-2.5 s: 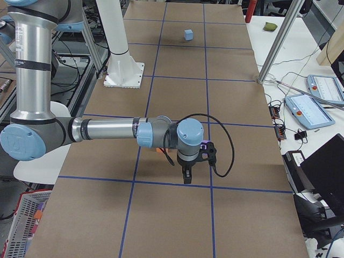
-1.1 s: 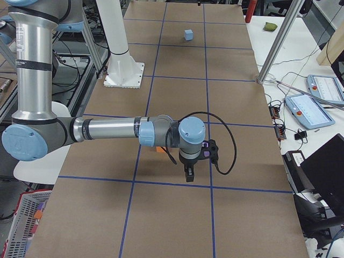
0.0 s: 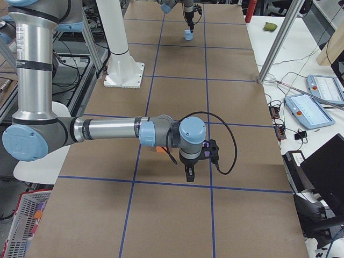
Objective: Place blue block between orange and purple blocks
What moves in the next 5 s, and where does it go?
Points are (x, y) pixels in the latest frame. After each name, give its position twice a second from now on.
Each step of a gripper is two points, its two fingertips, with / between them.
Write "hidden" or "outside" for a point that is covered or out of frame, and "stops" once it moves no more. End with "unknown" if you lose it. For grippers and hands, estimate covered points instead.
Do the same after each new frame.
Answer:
light blue block: (189, 35) (189, 35) (189, 35) (190, 39) (191, 42) (192, 46) (193, 60) (194, 68) hidden hidden hidden
left gripper: (190, 181)/(190, 177) (190, 181)/(190, 177) (190, 181)/(190, 177) (190, 177)/(190, 173) (191, 174)/(191, 170) (191, 170)/(191, 166) (194, 164)/(194, 160) (199, 151)/(199, 148) (206, 131)/(206, 127) (203, 107)/(203, 104) (199, 82)/(199, 79)
right gripper: (192, 32)/(192, 30) (190, 35)/(190, 32) (188, 37)/(189, 34) (188, 41)/(189, 37) (189, 44)/(189, 41) (189, 48)/(190, 45) (191, 62)/(191, 58) (190, 71)/(191, 67) (188, 74)/(188, 70) outside outside

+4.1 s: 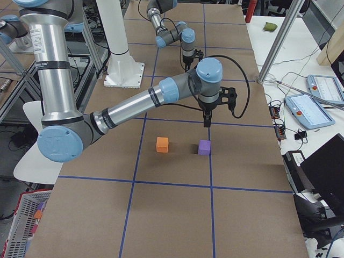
light blue block: hidden hidden hidden (189, 75) (189, 75) (189, 75) (189, 72) (188, 66) (188, 61) (191, 57) (198, 72)
left gripper: (207, 127)/(207, 123) (203, 102)/(203, 99) (198, 77)/(198, 74) (195, 61)/(195, 58) (192, 68)/(192, 64) (190, 74)/(190, 71) (189, 74)/(189, 71) (188, 69)/(188, 65) (187, 63)/(187, 59) (191, 60)/(191, 56) (197, 75)/(197, 69)
right gripper: (187, 75)/(188, 71) outside outside outside outside (203, 13)/(203, 11) (203, 13)/(203, 11) (203, 13)/(203, 11) (203, 12)/(203, 10) outside outside

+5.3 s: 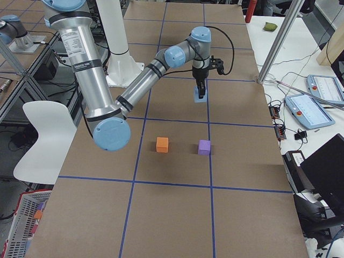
light blue block: (200, 95) (197, 117) (193, 138) (188, 142) (184, 145) (184, 145) (184, 146) (184, 146) (184, 146) hidden hidden
left gripper: (201, 98)/(201, 92) (197, 121)/(197, 115) (194, 142)/(193, 136) (189, 146)/(189, 139) (186, 149)/(186, 142) (186, 150)/(186, 142) (186, 151)/(186, 143) (193, 154)/(192, 147) (201, 159)/(200, 153) (201, 170)/(200, 165) (193, 189)/(192, 184)

